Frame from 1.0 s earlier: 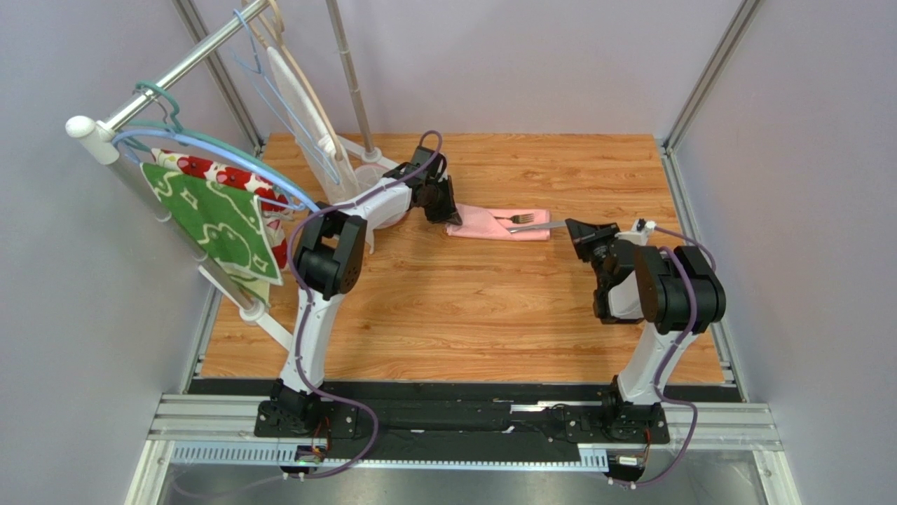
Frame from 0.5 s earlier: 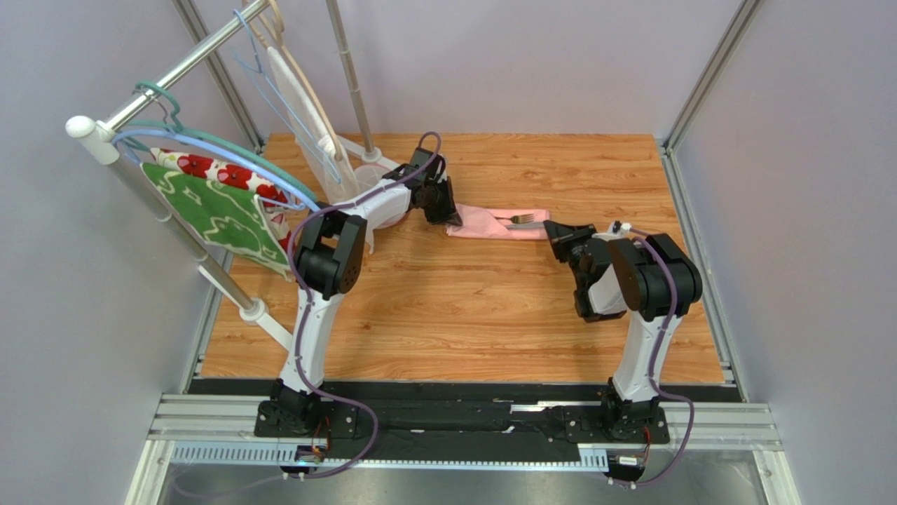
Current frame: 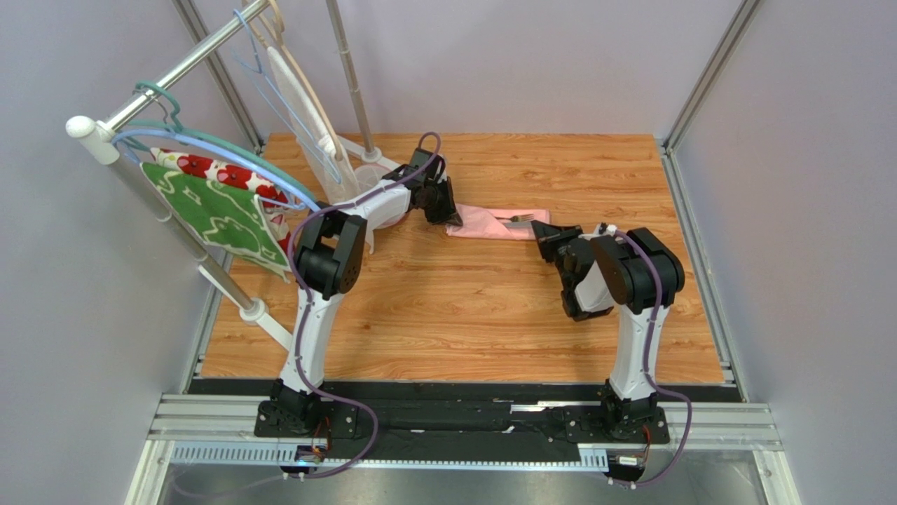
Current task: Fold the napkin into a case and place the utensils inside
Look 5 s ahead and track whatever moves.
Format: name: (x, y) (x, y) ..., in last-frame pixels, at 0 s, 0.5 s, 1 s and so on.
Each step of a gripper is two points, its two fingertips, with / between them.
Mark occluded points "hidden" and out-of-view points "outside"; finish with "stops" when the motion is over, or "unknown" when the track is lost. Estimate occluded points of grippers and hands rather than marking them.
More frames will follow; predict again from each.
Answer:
robot's left gripper: (461, 223)/(461, 223) (462, 223)/(462, 223) (462, 223)/(462, 223) (463, 224)/(463, 224) (460, 219)/(468, 217) (472, 208)/(472, 208) (459, 217)/(459, 217) (458, 221)/(458, 221) stops
robot's right gripper: (535, 221)/(535, 221) (528, 220)/(530, 228) (533, 210)/(539, 226) (522, 222)/(530, 240) (537, 225)/(550, 244) (550, 240)/(565, 251) (535, 230)/(548, 237) (536, 237)/(552, 244) (536, 224)/(553, 230) (526, 225)/(544, 231) (526, 227)/(545, 233)

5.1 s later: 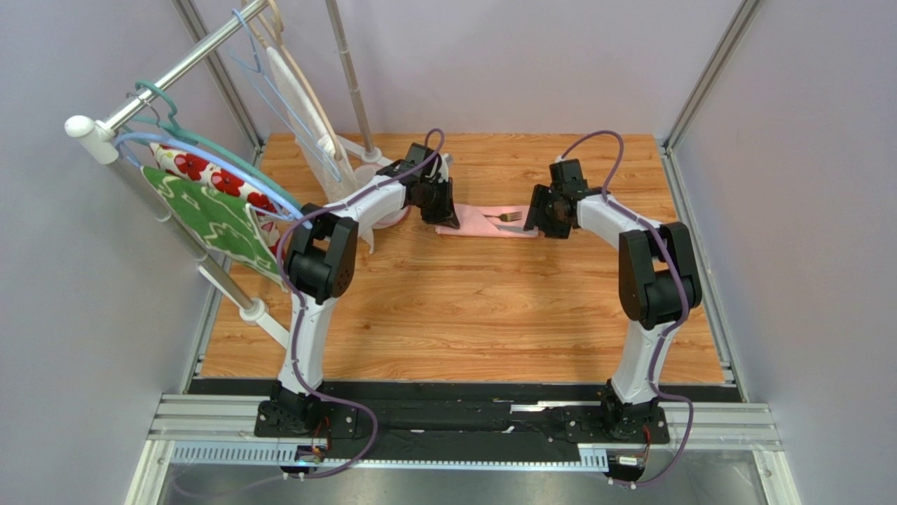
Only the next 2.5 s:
robot's right gripper: (527, 228)/(546, 234) (520, 230)/(539, 236) (518, 230)/(537, 236) (507, 222)/(526, 227) (503, 221)/(524, 225) (525, 228)/(553, 233)

